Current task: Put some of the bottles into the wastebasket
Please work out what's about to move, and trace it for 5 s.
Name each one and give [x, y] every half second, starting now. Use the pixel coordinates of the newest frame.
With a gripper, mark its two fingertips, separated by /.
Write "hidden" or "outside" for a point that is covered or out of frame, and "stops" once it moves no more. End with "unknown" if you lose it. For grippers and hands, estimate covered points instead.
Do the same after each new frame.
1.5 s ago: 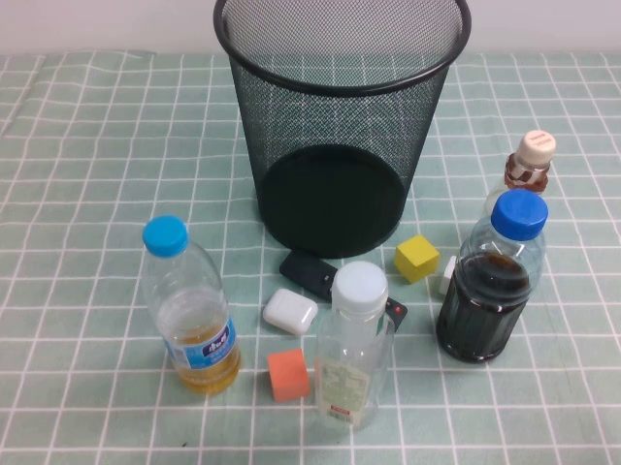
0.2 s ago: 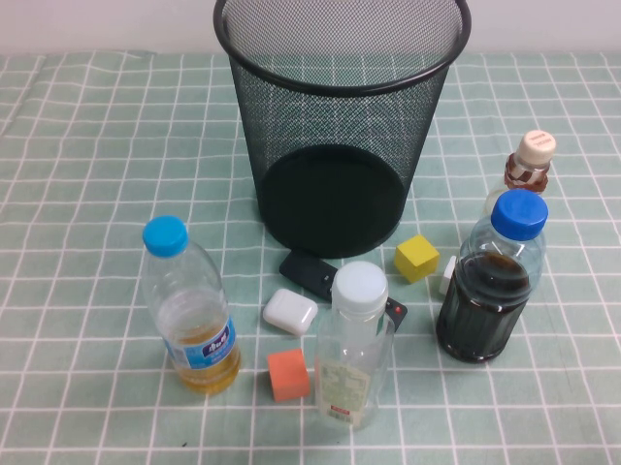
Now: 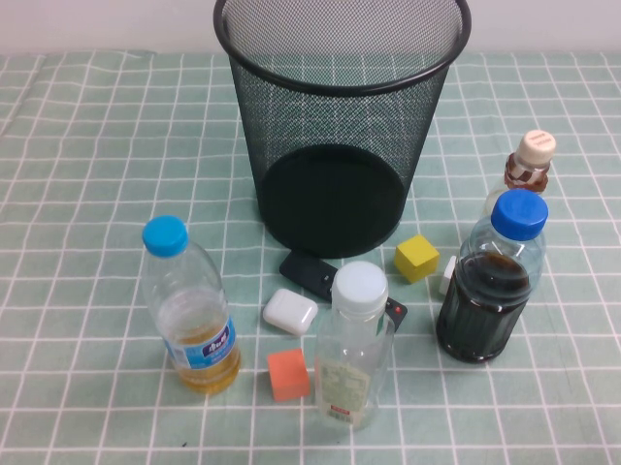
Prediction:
clear bottle with white cap: [353, 347] [353, 347] [353, 347] [353, 347] [353, 347] [351, 345] [392, 326] [335, 91] [344, 16] [338, 76] [336, 113]
robot's left gripper: outside [124, 351]/[124, 351] [328, 319]/[328, 319] [372, 261]/[399, 290] [333, 231]/[404, 276] [359, 260]/[399, 286] [433, 235]/[470, 267] outside outside outside/[411, 0] [373, 13]/[411, 30]

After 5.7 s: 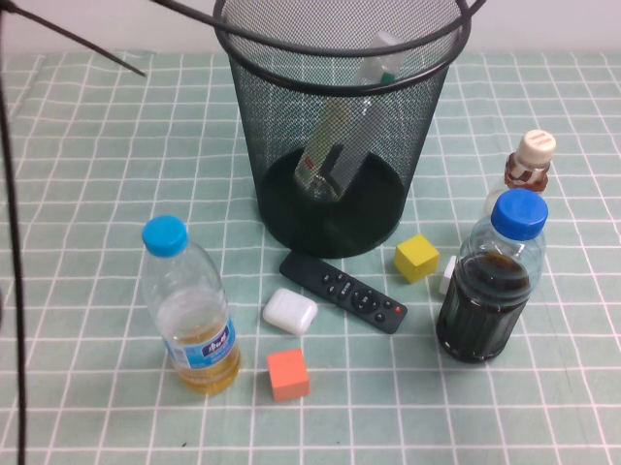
clear bottle with white cap: [347, 120] [361, 150] [333, 160] stops
small bottle with cream cap and brown label: [518, 187] [518, 187] [518, 187] [516, 187] [533, 152] [561, 101] hidden [323, 50] [348, 108] [386, 154] [385, 158]
robot's left gripper: outside outside [60, 192]/[60, 193] [42, 332]/[42, 332] [73, 385]/[73, 385] [88, 428]/[88, 428] stops
robot's right gripper: outside outside [602, 118]/outside [529, 132]/[578, 119] [518, 155]/[544, 150] outside outside outside outside outside outside

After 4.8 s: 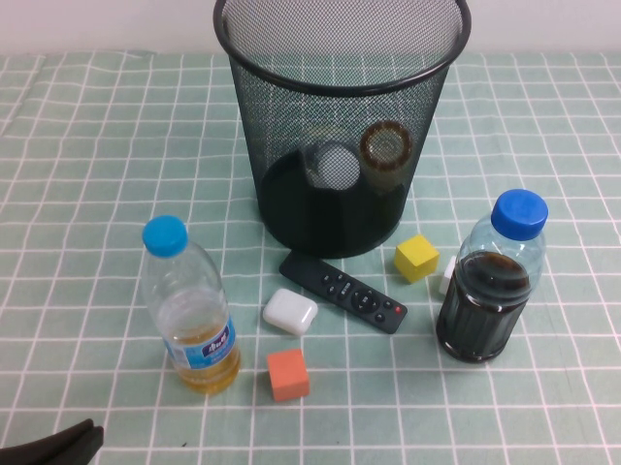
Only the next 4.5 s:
robot's left gripper: [91, 432]/[91, 432] [91, 432]/[91, 432] [91, 433]/[91, 433] [91, 433]/[91, 433] [91, 433]/[91, 433] [91, 433]/[91, 433] [16, 369]/[16, 369] outside outside outside

